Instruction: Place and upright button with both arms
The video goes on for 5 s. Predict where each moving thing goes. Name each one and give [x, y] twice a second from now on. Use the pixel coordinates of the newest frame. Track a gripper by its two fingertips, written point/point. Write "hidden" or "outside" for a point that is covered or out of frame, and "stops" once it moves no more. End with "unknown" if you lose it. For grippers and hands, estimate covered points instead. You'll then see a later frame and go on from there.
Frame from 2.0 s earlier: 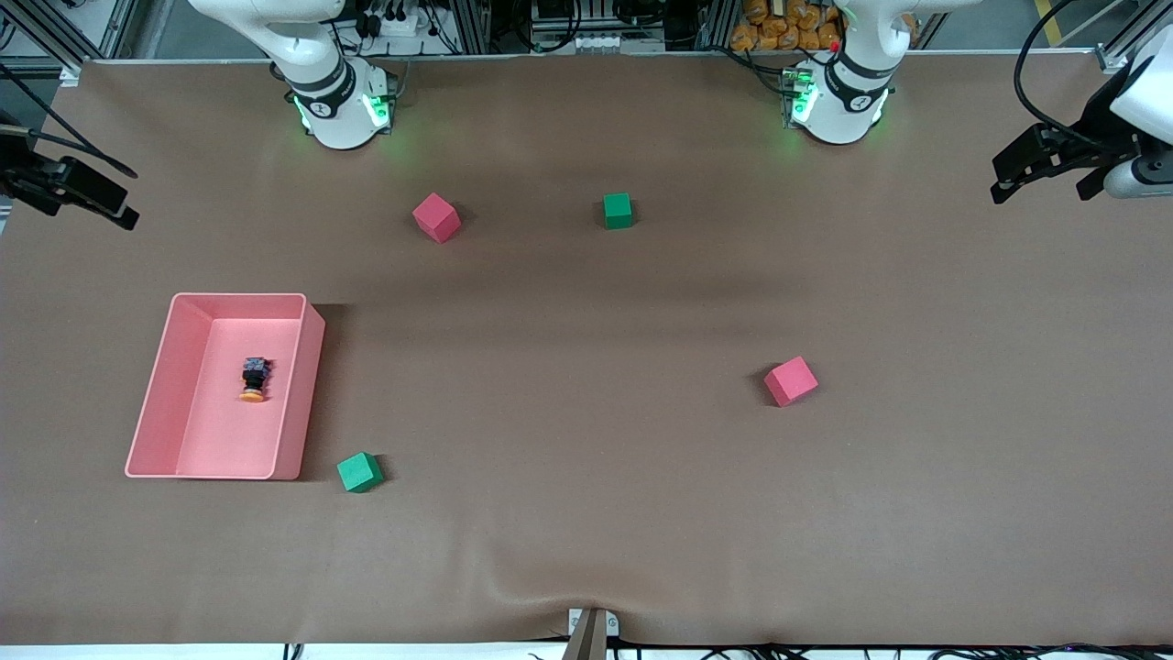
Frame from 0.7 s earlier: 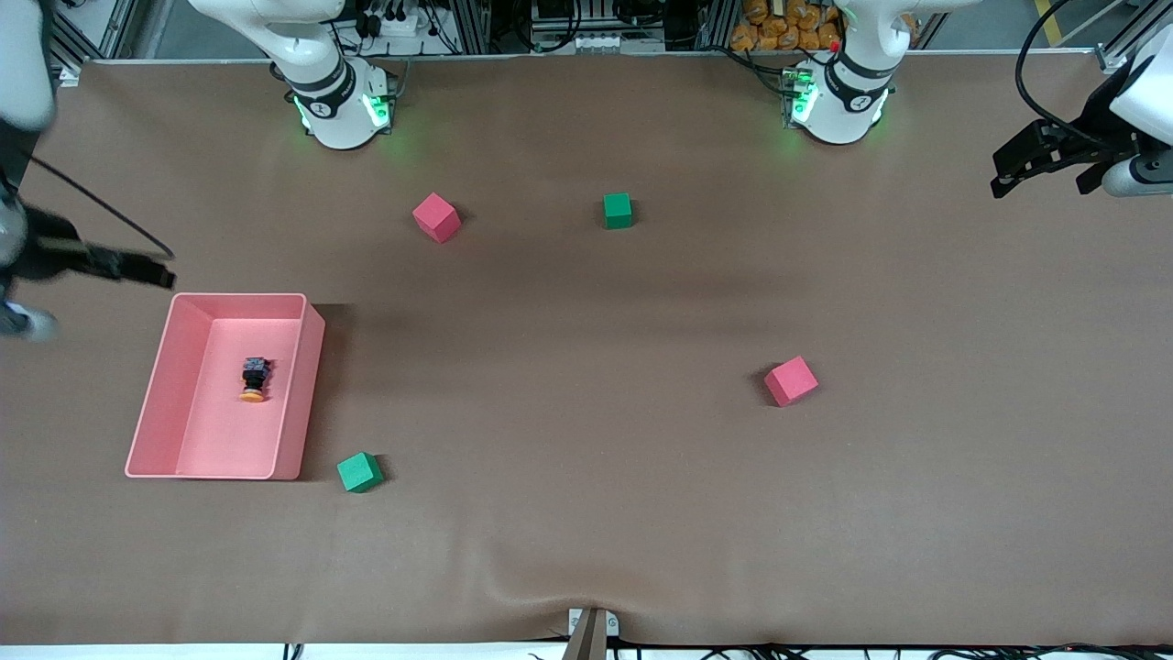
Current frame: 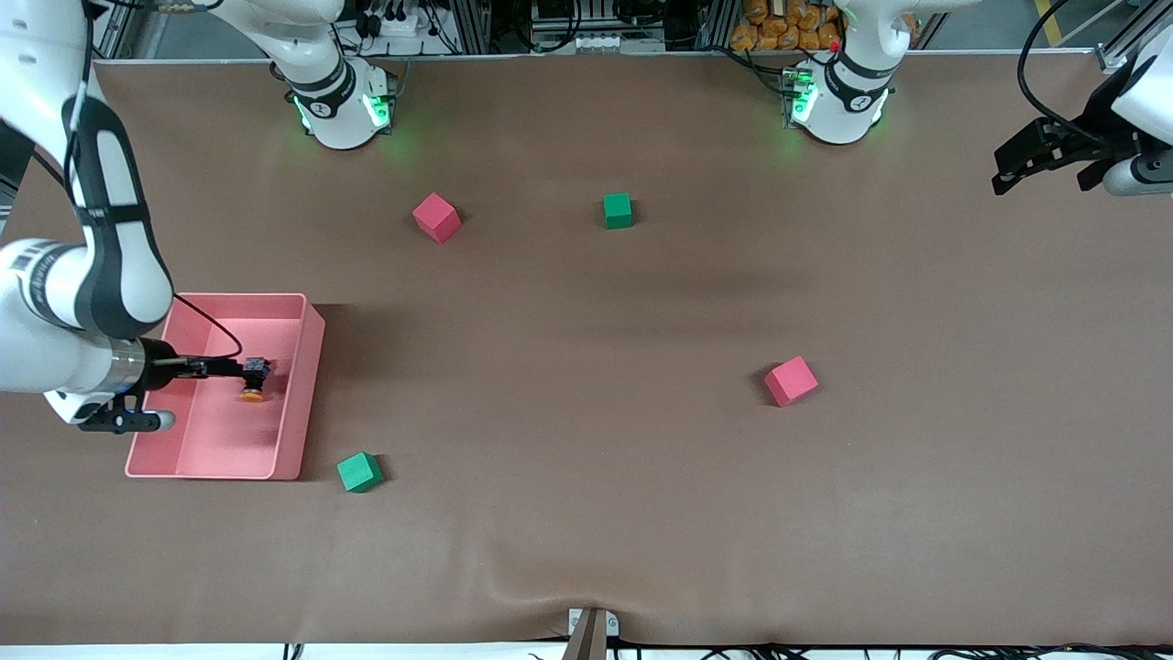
black push button with orange cap: [255, 378] [255, 378] [255, 378] [243, 377] [255, 372] [397, 363] [573, 347] [635, 339] stops
robot's left gripper: [999, 187]/[1079, 180] [1001, 188]/[1081, 180] [1001, 189]/[1081, 181] [1001, 189]/[1081, 182] [1001, 189]/[1081, 182] [1002, 189]/[1082, 182] [1007, 189]/[1086, 181] [1003, 190]/[1082, 182] [938, 233]/[1013, 232] [904, 274]/[975, 276] [755, 316]/[818, 318]
robot's right gripper: [190, 371]/[237, 371] [228, 380]/[272, 379] [239, 384]/[274, 383] [235, 387]/[251, 385] [209, 379]/[227, 378] [408, 378]/[428, 378] [587, 359]/[605, 358] [624, 348]/[641, 346] [624, 345]/[656, 341] [567, 364]/[619, 365] [407, 380]/[464, 395]

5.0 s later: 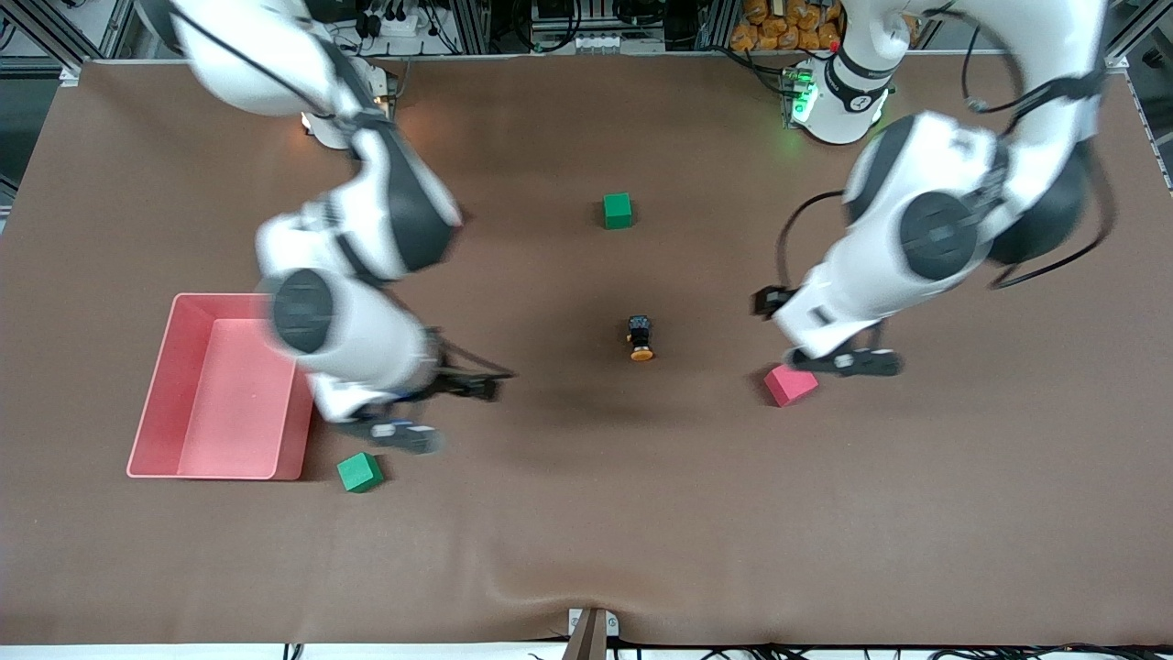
robot's left gripper: [769, 313]/[832, 315] [654, 346]/[709, 343] [617, 342]/[667, 338] [614, 335]/[661, 331] [614, 329]/[655, 324] [616, 326]/[654, 322] [621, 325]/[655, 321] [628, 325]/[648, 322] [649, 336]/[670, 331] [772, 371]/[796, 363] [788, 406]/[814, 400]
robot's right gripper: [427, 380]/[484, 394] [205, 352]/[262, 369] [65, 291]/[128, 303] [74, 226]/[140, 240] [60, 234]/[135, 236] stops

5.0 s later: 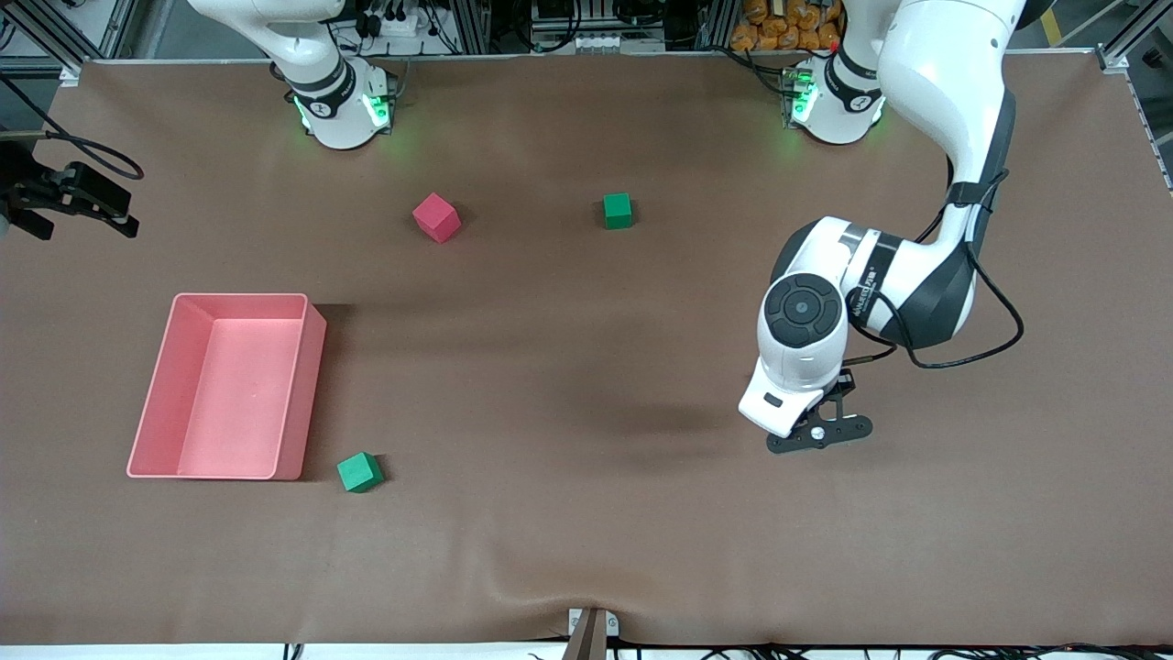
black push button with orange cap: hidden [750, 426] [657, 427] [581, 407] [555, 390] [550, 377] [549, 371] stops
robot's left gripper: [788, 406]/[813, 400] [731, 414]/[757, 410] [644, 424]/[669, 422] [575, 409]/[598, 412] [549, 392]/[571, 395] [546, 380]/[566, 382] [543, 371]/[563, 373] [540, 371]/[572, 373] [518, 351]/[565, 347] [511, 310]/[559, 296] [574, 333]/[632, 311]

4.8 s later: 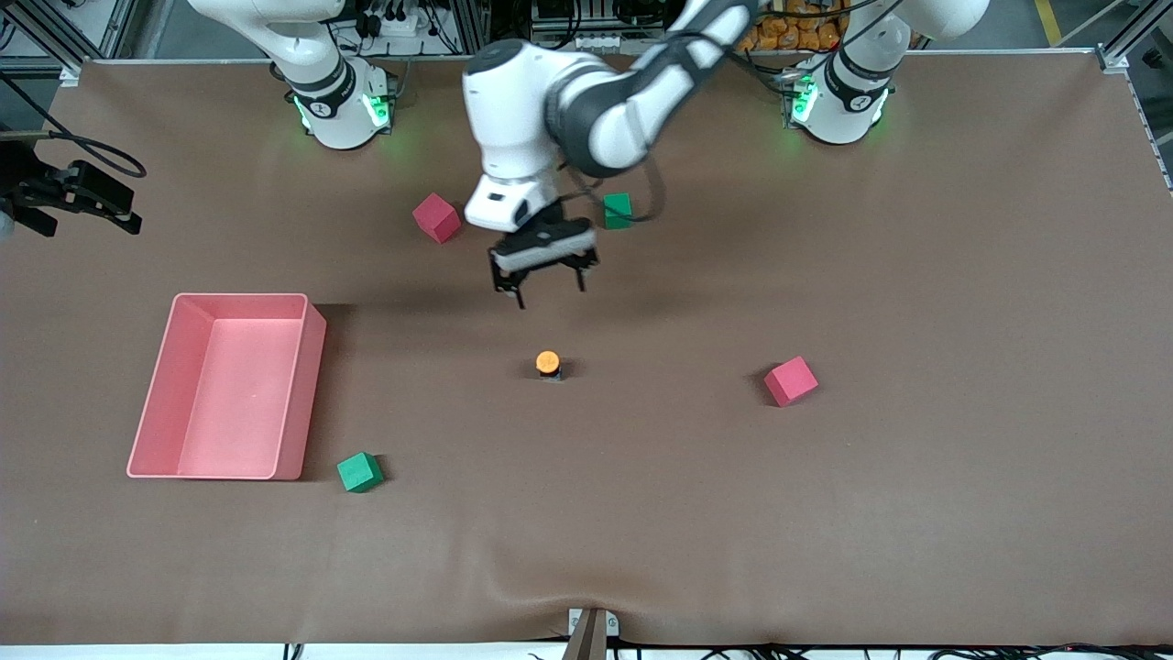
robot's left gripper: [527, 308]/[582, 290] [668, 363]/[724, 330] [810, 387]/[870, 354] [906, 356]/[971, 333] [970, 312]/[1041, 298] [978, 300]/[1051, 286] [989, 288]/[1063, 273] [1000, 271]/[1077, 257] [998, 261]/[1075, 246] [989, 253]/[1068, 240] [987, 244]/[1069, 233]

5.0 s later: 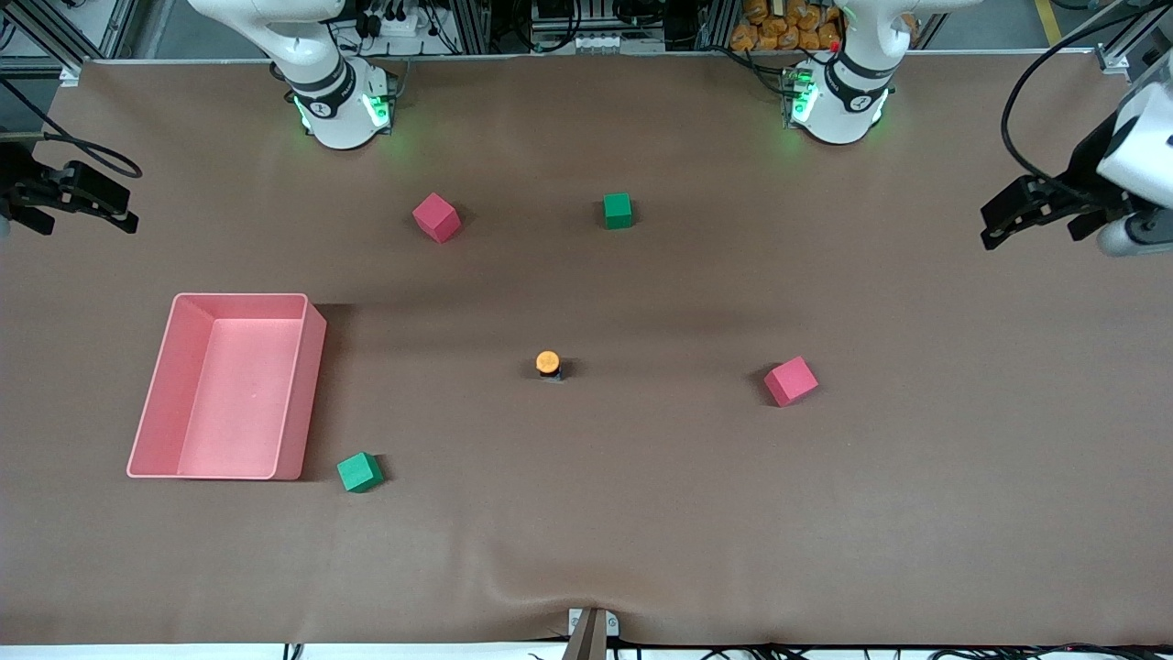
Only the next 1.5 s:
robot's left gripper: [989, 243]/[1070, 231] [1021, 215]/[1103, 199] [1028, 211]/[1111, 194] [1004, 200]/[1088, 187]

